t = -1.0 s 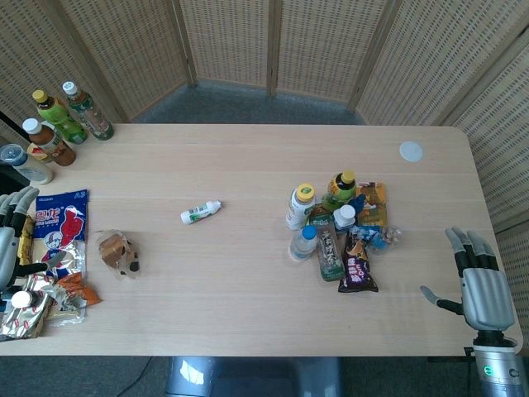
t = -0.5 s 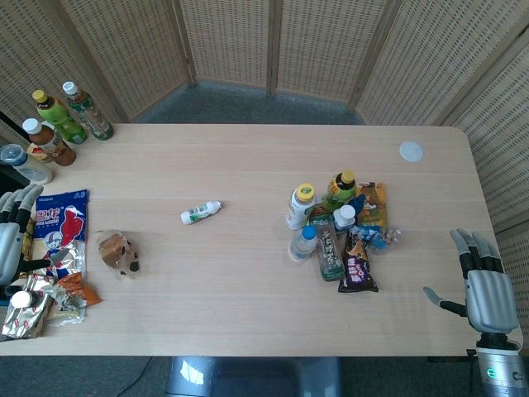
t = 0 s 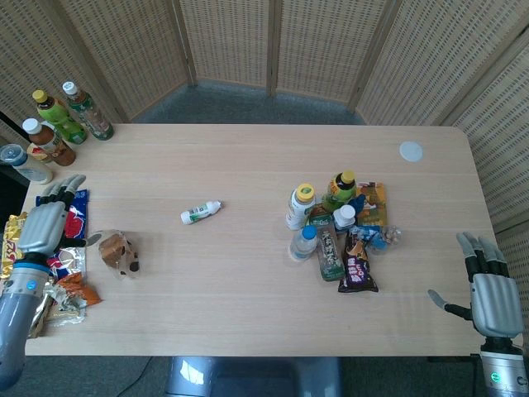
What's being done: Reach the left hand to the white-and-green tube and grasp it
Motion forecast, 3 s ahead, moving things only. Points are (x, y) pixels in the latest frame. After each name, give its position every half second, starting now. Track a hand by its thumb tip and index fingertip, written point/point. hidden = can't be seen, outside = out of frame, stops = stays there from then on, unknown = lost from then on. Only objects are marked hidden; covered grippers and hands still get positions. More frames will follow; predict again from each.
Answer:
white-and-green tube: (201, 213) (201, 213) (201, 213) (201, 213) (198, 208) (172, 180) (153, 145)
left robot hand: (100, 235)/(85, 176) (157, 228)/(149, 177) (189, 230)/(186, 183) (204, 225)/(201, 196) (204, 213)/(201, 198) (175, 189)/(173, 170) (159, 154)/(155, 131)
right robot hand: (429, 291)/(459, 234) (442, 295)/(477, 239) (460, 301)/(501, 246) (474, 307)/(521, 252) (478, 309)/(527, 255) (467, 307)/(512, 253) (468, 311)/(516, 259)

